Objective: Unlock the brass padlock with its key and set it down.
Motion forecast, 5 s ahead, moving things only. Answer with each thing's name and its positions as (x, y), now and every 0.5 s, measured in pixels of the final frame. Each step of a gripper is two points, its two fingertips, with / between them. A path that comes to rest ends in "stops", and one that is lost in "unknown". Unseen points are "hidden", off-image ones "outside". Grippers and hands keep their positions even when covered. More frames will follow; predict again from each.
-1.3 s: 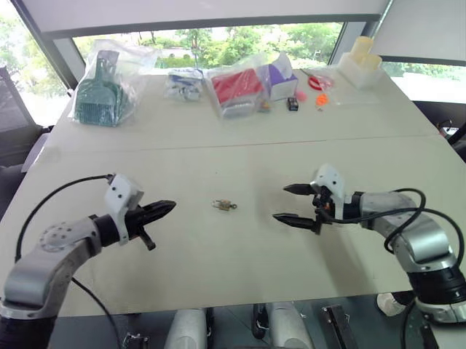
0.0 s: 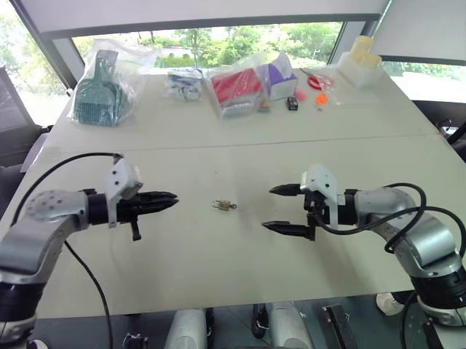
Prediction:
brass padlock: (221, 205) (221, 205) (220, 203) (216, 199) (213, 188) (216, 182) (218, 180) (217, 181) (216, 182) (215, 181) (212, 179)
small silver key: (233, 207) (233, 207) (232, 205) (228, 200) (224, 189) (227, 182) (229, 179) (229, 180) (228, 180) (227, 179) (224, 177)
left gripper: (178, 196)/(179, 201) (212, 190)/(212, 215) (225, 192)/(222, 218) (220, 191)/(219, 208) (214, 183)/(215, 193) (217, 177)/(218, 188) (218, 176)/(220, 186) (218, 176)/(219, 187) (217, 176)/(218, 187) (215, 176)/(217, 187) (213, 174)/(216, 185)
right gripper: (269, 191)/(261, 224) (269, 195)/(259, 228) (271, 194)/(258, 226) (266, 187)/(255, 220) (261, 169)/(251, 204) (238, 165)/(236, 194) (228, 172)/(230, 183) (228, 176)/(230, 182) (226, 178)/(228, 181) (223, 177)/(225, 181) (221, 171)/(224, 182)

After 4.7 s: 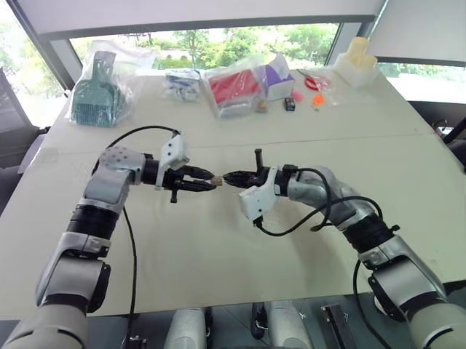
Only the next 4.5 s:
left gripper: (214, 176)/(216, 187) (213, 174)/(216, 184) (214, 174)/(217, 184) (215, 170)/(218, 188) (207, 162)/(211, 176) (212, 174)/(214, 180) (211, 181)/(211, 184) (207, 183)/(207, 185) (201, 182)/(201, 184) (195, 182)/(195, 183)

